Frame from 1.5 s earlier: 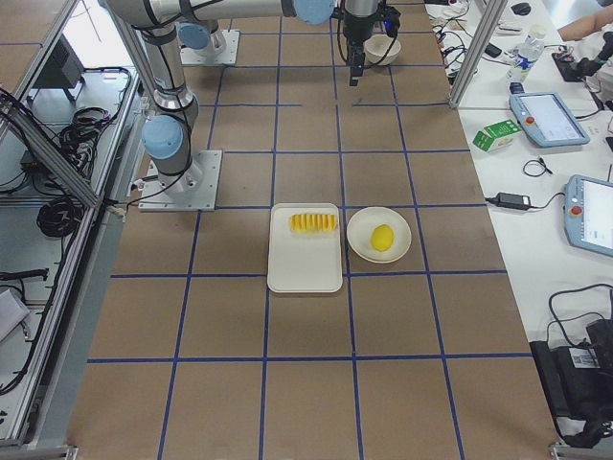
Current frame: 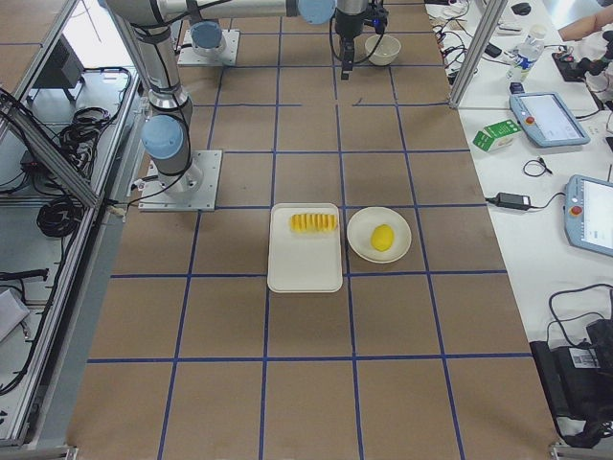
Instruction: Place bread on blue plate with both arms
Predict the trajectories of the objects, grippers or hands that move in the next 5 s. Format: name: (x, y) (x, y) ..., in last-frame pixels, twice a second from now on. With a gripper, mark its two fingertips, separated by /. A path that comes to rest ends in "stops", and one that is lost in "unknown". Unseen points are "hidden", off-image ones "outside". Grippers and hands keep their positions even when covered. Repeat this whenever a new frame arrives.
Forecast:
yellow ridged bread: (313, 222) (313, 222) (313, 222) (313, 222) (313, 222) (313, 222) (313, 222) (313, 222) (312, 224) (316, 220) (327, 208)
right gripper: (345, 80)/(346, 76) (345, 81)/(346, 76) (345, 81)/(346, 76) (346, 81)/(347, 77) (347, 139)/(348, 133) (347, 196)/(349, 189) (337, 212)/(338, 203) (326, 228)/(327, 217) (321, 233)/(322, 223) (326, 225)/(326, 217) (336, 212)/(336, 205)

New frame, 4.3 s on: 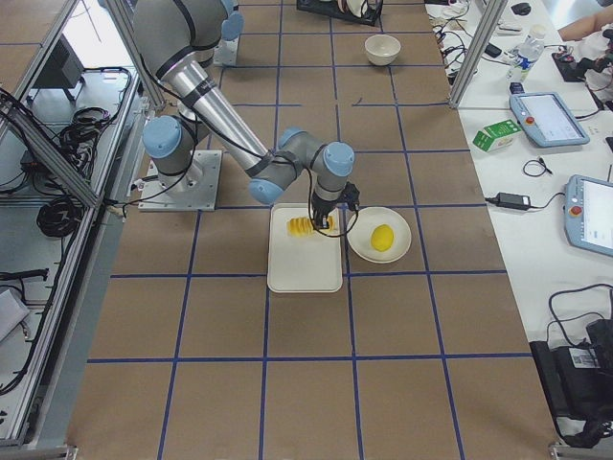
yellow ridged bread: (311, 225) (322, 213) (332, 202) (343, 190) (349, 157) (347, 137) (343, 122) (338, 111) (334, 101) stops
blue plate: hidden hidden hidden (334, 3) (336, 35) (334, 58) (333, 74) (334, 84) (334, 94) stops
right gripper: (321, 231)/(321, 223) (331, 218)/(331, 211) (342, 206)/(342, 198) (352, 193)/(352, 185) (358, 161)/(358, 154) (355, 141)/(355, 134) (350, 126)/(350, 119) (345, 115)/(345, 108) (340, 104)/(340, 98) (340, 100)/(340, 94) (346, 104)/(347, 97)
left gripper: outside outside outside outside (334, 26)/(334, 22) (332, 45)/(332, 41) (332, 52)/(332, 48) (336, 44)/(336, 40) (339, 37)/(339, 32) (341, 33)/(341, 28) outside

